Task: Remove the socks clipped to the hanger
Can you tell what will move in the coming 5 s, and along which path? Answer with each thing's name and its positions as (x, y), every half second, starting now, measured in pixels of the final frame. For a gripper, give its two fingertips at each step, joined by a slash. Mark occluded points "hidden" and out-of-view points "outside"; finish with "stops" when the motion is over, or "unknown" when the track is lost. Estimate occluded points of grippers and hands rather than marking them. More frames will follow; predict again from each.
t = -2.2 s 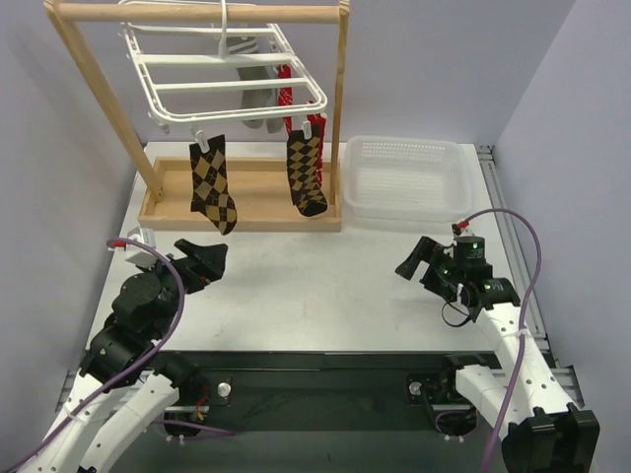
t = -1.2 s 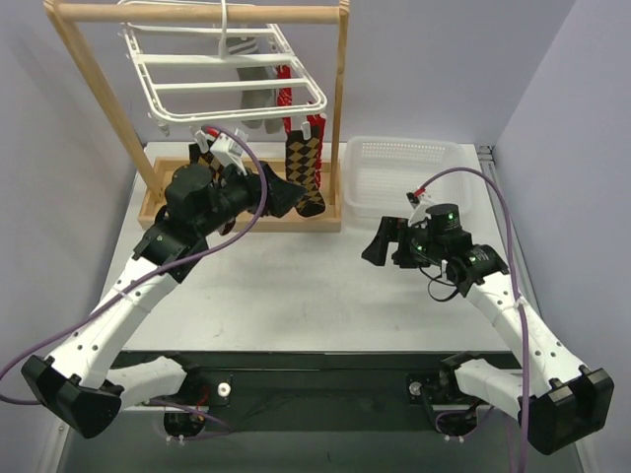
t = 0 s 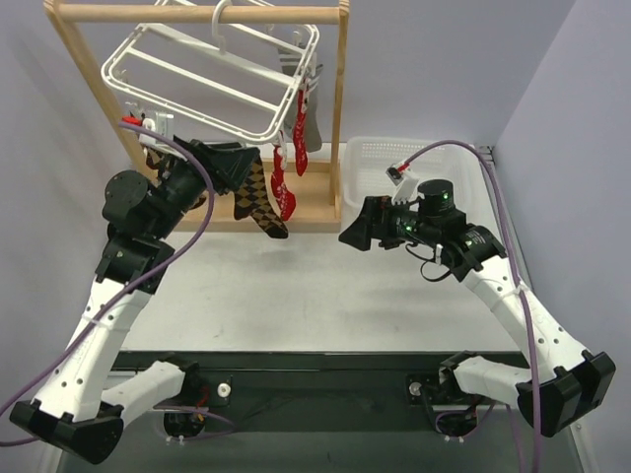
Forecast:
brown argyle sock: (256, 195) (252, 195) (269, 189) (278, 188) (289, 183) (293, 182) (295, 184) (295, 194) (289, 217) (286, 217) (283, 216)
brown argyle sock: (171, 168) (166, 168) (179, 171) (181, 174) (191, 179) (197, 180) (206, 181) (189, 179) (162, 176) stops
red patterned sock: (282, 181) (289, 183) (291, 176) (302, 168) (306, 162) (310, 161) (316, 159) (310, 158) (295, 169) stops
robot's left gripper: (238, 143)/(256, 146) (206, 155)/(233, 151) (233, 149)/(248, 153) (232, 155)/(247, 161) (234, 161)/(246, 168) (260, 173)/(269, 183) (266, 175)/(277, 184) (270, 164)/(282, 171) (277, 150)/(284, 156) (266, 142)/(268, 142) (262, 147)/(265, 143)
robot's right gripper: (340, 237)/(366, 232) (320, 238)/(344, 230) (308, 228)/(327, 217) (278, 185)/(293, 173) (280, 176)/(296, 162) (284, 183)/(289, 176) (290, 183)/(291, 182) (289, 202)/(290, 201) (287, 222)/(287, 221) (283, 220)/(284, 219) (280, 219)/(280, 218)

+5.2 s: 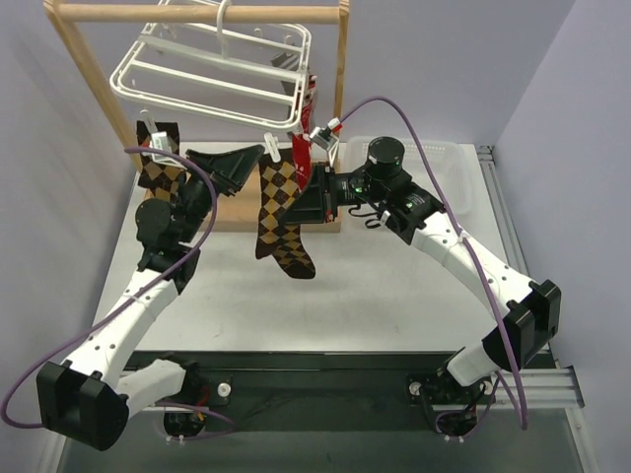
brown argyle sock: (281, 215) (278, 215) (274, 214) (273, 214) (275, 222) (321, 207) (371, 189) (408, 163) (407, 175) stops
red patterned sock: (301, 170) (290, 171) (300, 169) (294, 170) (295, 170) (292, 176) (288, 182) (292, 184) (288, 183) (292, 182) (295, 181)
robot's left gripper: (257, 148)/(261, 145) (256, 155)/(261, 151) (264, 150)/(267, 144) (270, 138)/(268, 134) (265, 135)/(265, 135) (264, 136)/(264, 135) (262, 143)/(262, 142) (262, 145)/(263, 144) (262, 145)/(263, 144) (263, 146)/(264, 145) (272, 146)/(273, 145)
robot's right gripper: (278, 221)/(278, 220) (274, 220)/(275, 219) (271, 221)/(271, 220) (270, 221)/(270, 219) (271, 225)/(270, 224) (279, 233)/(279, 232) (356, 191)/(359, 192) (413, 131)/(416, 132) (413, 150)/(420, 153) (400, 169)/(420, 181) (349, 181)/(369, 185)

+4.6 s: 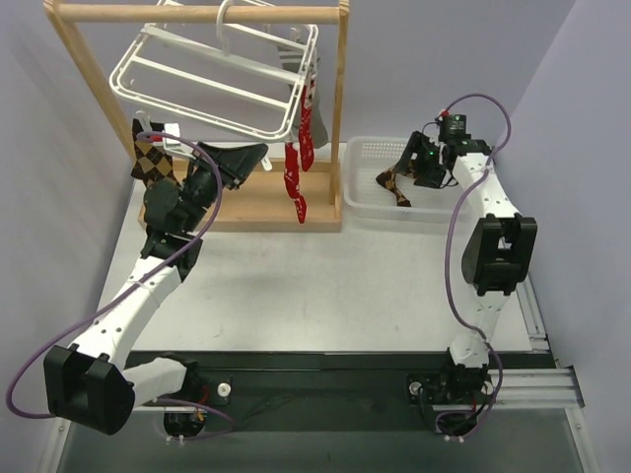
brown argyle sock: (157, 169) (174, 173) (169, 174) (169, 171) (162, 170) (183, 168) (194, 182) (213, 184) (217, 186) (215, 182) (220, 190)
red patterned sock: (294, 181) (296, 180) (298, 173) (293, 160) (289, 159) (297, 151) (313, 152) (317, 160) (324, 149) stops
robot's left gripper: (264, 146)/(265, 145) (273, 147)/(274, 145) (276, 145)/(278, 143) (276, 147)/(279, 144) (271, 167)/(280, 160) (220, 214)/(241, 208) (200, 221)/(230, 212) (184, 202)/(216, 194) (164, 203)/(196, 197) (159, 203)/(194, 198) (160, 198)/(194, 193)
robot's right gripper: (393, 172)/(414, 184) (341, 182)/(359, 185) (293, 173)/(308, 174) (286, 171)/(305, 165) (298, 161)/(303, 159) (307, 149)/(311, 147) (320, 156)/(345, 150) (313, 186)/(343, 175) (261, 212)/(282, 191) (224, 204)/(241, 181) (204, 213)/(212, 198)

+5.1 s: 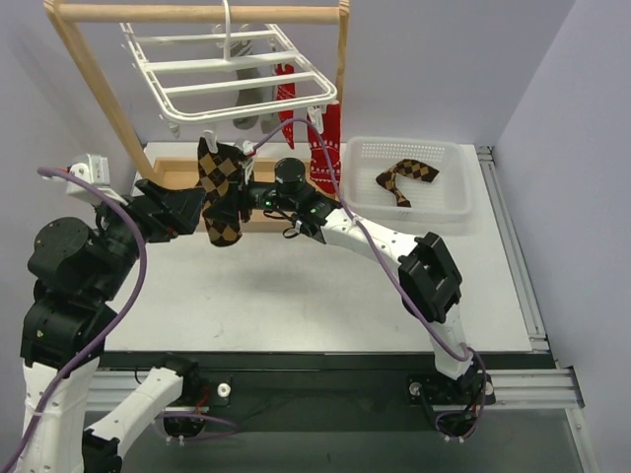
brown argyle sock: (221, 191) (243, 187) (265, 193) (265, 197) (265, 197) (268, 197) (267, 196) (273, 202) (320, 208) (390, 189) (418, 174)
red patterned sock: (324, 148) (324, 141) (328, 138) (323, 137) (326, 137) (325, 135) (327, 136) (326, 135) (326, 136) (324, 137) (323, 140)
robot's left gripper: (167, 192)/(202, 187) (201, 179)/(232, 179) (217, 170)/(233, 164) (224, 144)/(228, 146) (229, 126)/(232, 125) (232, 121)/(233, 120) (237, 120)/(237, 119) (235, 122)/(235, 121) (232, 129)/(233, 128) (223, 138)/(225, 136) (212, 144)/(215, 142)
robot's right gripper: (204, 212)/(207, 206) (229, 204)/(230, 202) (257, 222)/(258, 221) (258, 221)/(257, 221) (256, 223)/(256, 223) (259, 226)/(259, 226) (258, 223)/(258, 222) (257, 224)/(257, 224) (298, 218)/(299, 218) (388, 173)/(391, 174) (413, 158)/(420, 160)

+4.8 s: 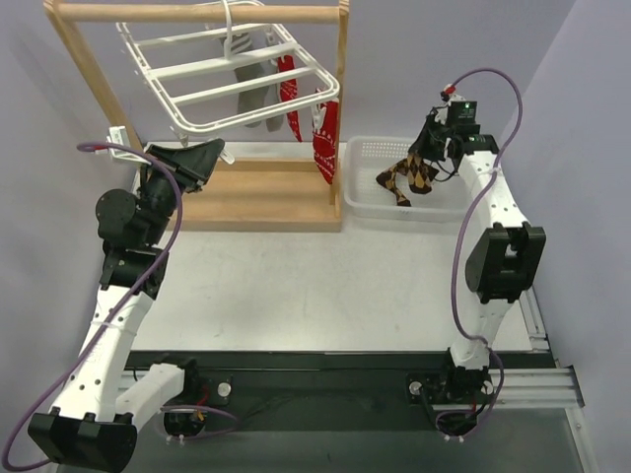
white clip hanger: (227, 69) (226, 69) (228, 68) (226, 69) (223, 68) (219, 66) (212, 69) stops
brown argyle sock: (420, 169) (417, 180) stops
red patterned sock: (325, 138) (320, 144) (320, 154) (314, 159) (311, 163) (315, 160) (302, 180) (288, 196) (282, 195) (278, 186) (275, 183)
robot's left gripper: (217, 142)/(220, 140) (197, 142)/(205, 136) (156, 160)/(180, 156) (167, 189)/(192, 190) (191, 193)/(212, 196) (227, 188)/(239, 192) (244, 184)/(248, 193) (241, 183)/(246, 191) (244, 208)/(254, 208) (248, 229)/(256, 227) (281, 221)/(285, 227)
robot's right gripper: (410, 152)/(413, 153) (401, 166)/(429, 177) (390, 167)/(423, 173) (336, 166)/(360, 161) (294, 173)/(314, 160) (295, 158)/(301, 153) (285, 189)/(289, 187) (272, 204)/(275, 202) (248, 208)/(270, 200) (238, 197)/(258, 193) (235, 185)/(253, 186)

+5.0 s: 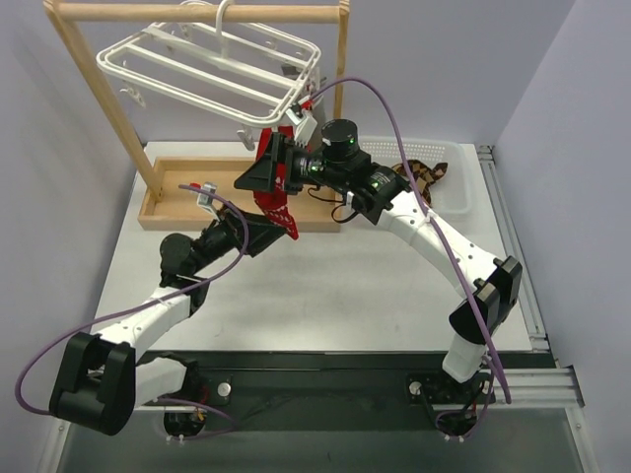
red patterned sock: (275, 183) (273, 184) (271, 187) (272, 191) (272, 191) (272, 192) (271, 192) (257, 253) (268, 231) (273, 221) (282, 230)
robot's left gripper: (281, 219)/(286, 227) (287, 215)/(289, 217) (283, 219)/(283, 219) (284, 224)/(284, 224) (285, 224)/(285, 224) (285, 225)/(285, 225) (285, 226)/(285, 226) (281, 244)/(281, 244) (288, 229)/(288, 229) (290, 220)/(290, 220) (305, 229)/(305, 229)
robot's right gripper: (235, 185)/(252, 186) (233, 182)/(250, 186) (271, 184)/(297, 183) (287, 161)/(308, 151) (271, 146)/(285, 139) (266, 133)/(281, 127) (269, 126)/(277, 123) (267, 128)/(276, 126) (271, 153)/(289, 149) (302, 219)/(329, 202) (292, 237)/(298, 225)

